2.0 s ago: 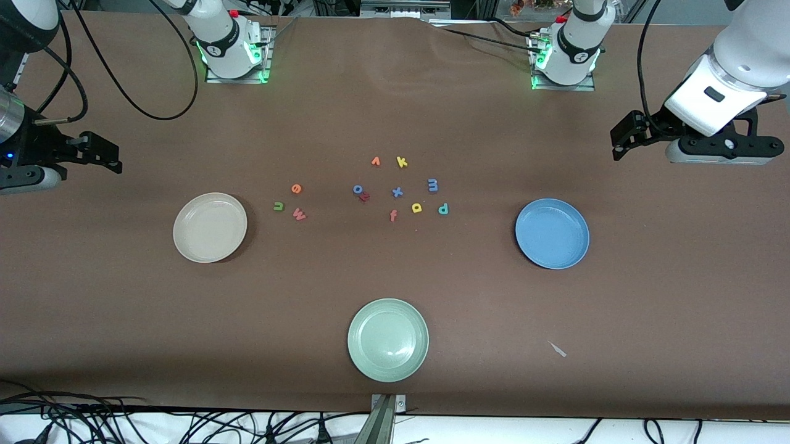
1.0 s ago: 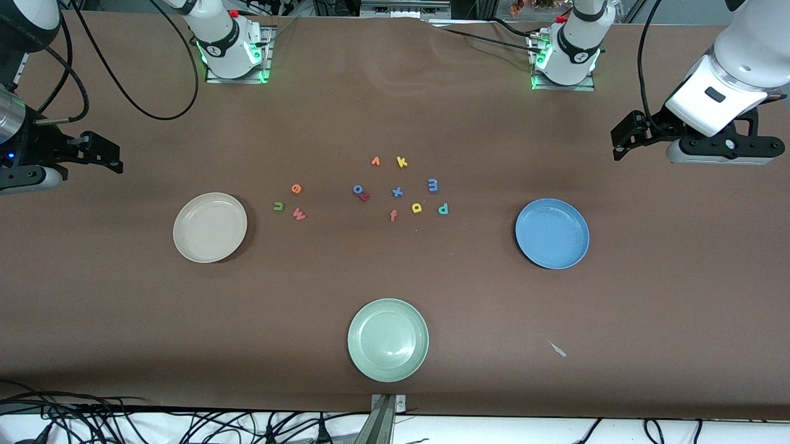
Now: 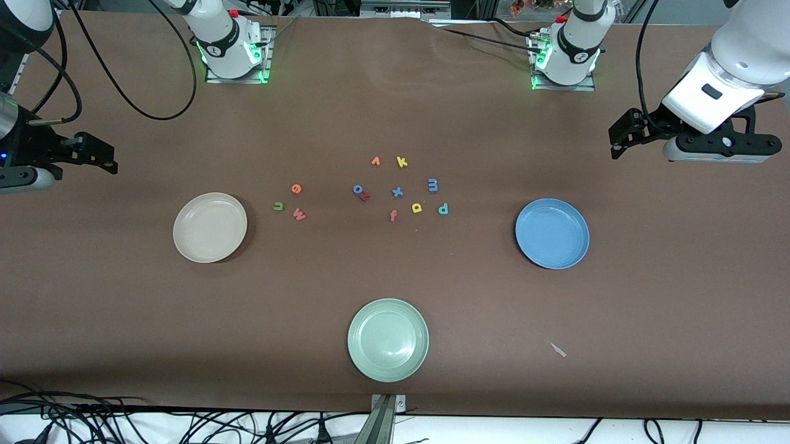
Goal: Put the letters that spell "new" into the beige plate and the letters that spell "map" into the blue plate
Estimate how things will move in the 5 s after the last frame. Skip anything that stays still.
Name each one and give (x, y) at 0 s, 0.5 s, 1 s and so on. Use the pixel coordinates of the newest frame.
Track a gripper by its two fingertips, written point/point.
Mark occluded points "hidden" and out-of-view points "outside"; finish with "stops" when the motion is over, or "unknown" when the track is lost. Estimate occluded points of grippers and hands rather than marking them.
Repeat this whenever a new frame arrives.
robot's left gripper: (615, 154)/(667, 156) (585, 157)/(634, 162) (505, 150)/(546, 163) (456, 178)/(492, 188) (432, 188)/(464, 194) (425, 188)/(456, 192) (418, 182)/(443, 183) (424, 183)/(433, 183) (447, 189)/(457, 189) (515, 212)/(525, 214) (528, 219)/(549, 225)
robot's right gripper: (63, 174)/(113, 169) (60, 174)/(110, 169) (65, 175)/(115, 170) (83, 182)/(131, 176) (133, 196)/(177, 189) (210, 213)/(248, 210) (246, 212)/(279, 211) (253, 210)/(284, 210) (257, 209)/(287, 209) (259, 206)/(287, 207) (264, 207)/(286, 208)

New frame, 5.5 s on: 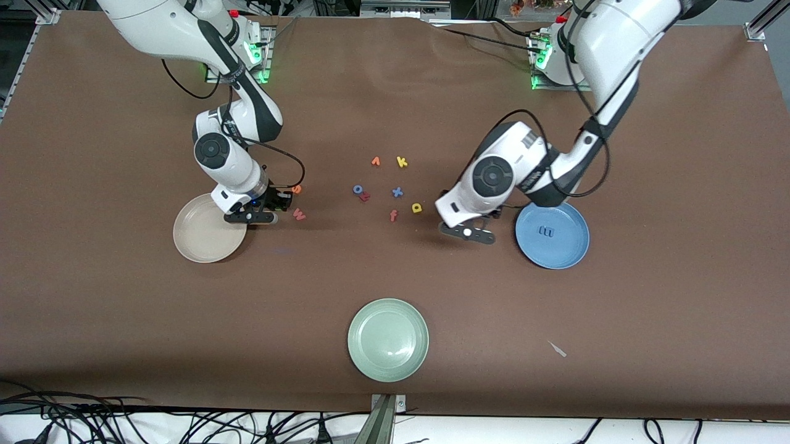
orange letter e: (296, 189) (296, 189) (296, 189) (296, 189) hidden (296, 189) (297, 189) (296, 191) (262, 198) (228, 205) hidden
robot's left gripper: (451, 205)/(483, 213) (427, 208)/(454, 212) (436, 209)/(451, 211) (453, 209)/(463, 211) (508, 220)/(518, 224) (538, 226)/(548, 231) (497, 211)/(526, 223) (437, 201)/(470, 205) (410, 205)/(440, 206) (408, 204)/(431, 204) (411, 209)/(428, 208)
robot's right gripper: (273, 208)/(284, 208) (267, 205)/(277, 205) (206, 213)/(216, 212) (227, 207)/(256, 206) (276, 188)/(304, 192) (285, 184)/(311, 188) (288, 185)/(311, 188) (295, 188)/(304, 189) (275, 196)/(285, 196) (217, 207)/(227, 206) (218, 205)/(240, 205)

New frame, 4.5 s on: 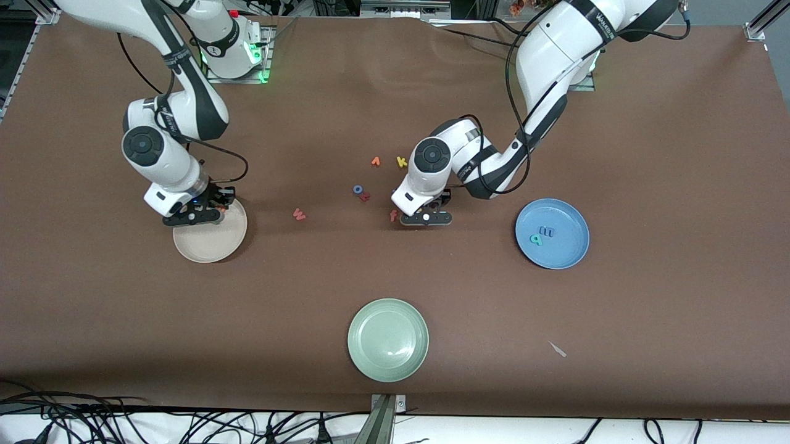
red letter w: (299, 215) (299, 215) (299, 215) (299, 215) (275, 216) (250, 218) (228, 222) (207, 226) (195, 228) hidden hidden
robot's left gripper: (409, 204)/(432, 204) (412, 209)/(427, 209) (427, 216)/(437, 216) (486, 223)/(497, 226) (540, 232)/(551, 238) (514, 216)/(543, 237) (537, 217)/(574, 239) (613, 237)/(658, 248) (647, 181)/(695, 189) (661, 172)/(712, 178) (656, 168)/(707, 175)
robot's right gripper: (215, 207)/(225, 206) (221, 205)/(245, 205) (280, 206)/(305, 209) (289, 213)/(312, 216) (295, 215)/(308, 216) (245, 217)/(260, 216) (196, 220)/(211, 218) (175, 221)/(198, 217) (189, 219)/(224, 214) stops

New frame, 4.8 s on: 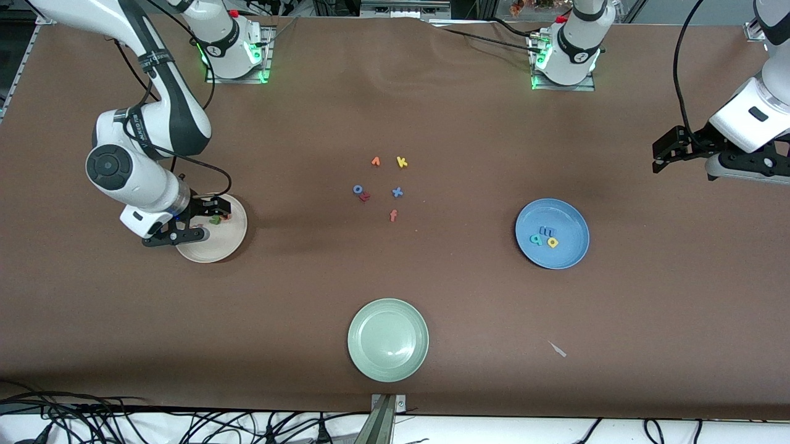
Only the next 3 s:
robot's right gripper: (188, 219)/(223, 215) (162, 221)/(202, 217) (100, 188)/(147, 187) (100, 182)/(149, 180) (87, 182)/(137, 180) (88, 168)/(139, 168) (91, 168)/(139, 168)

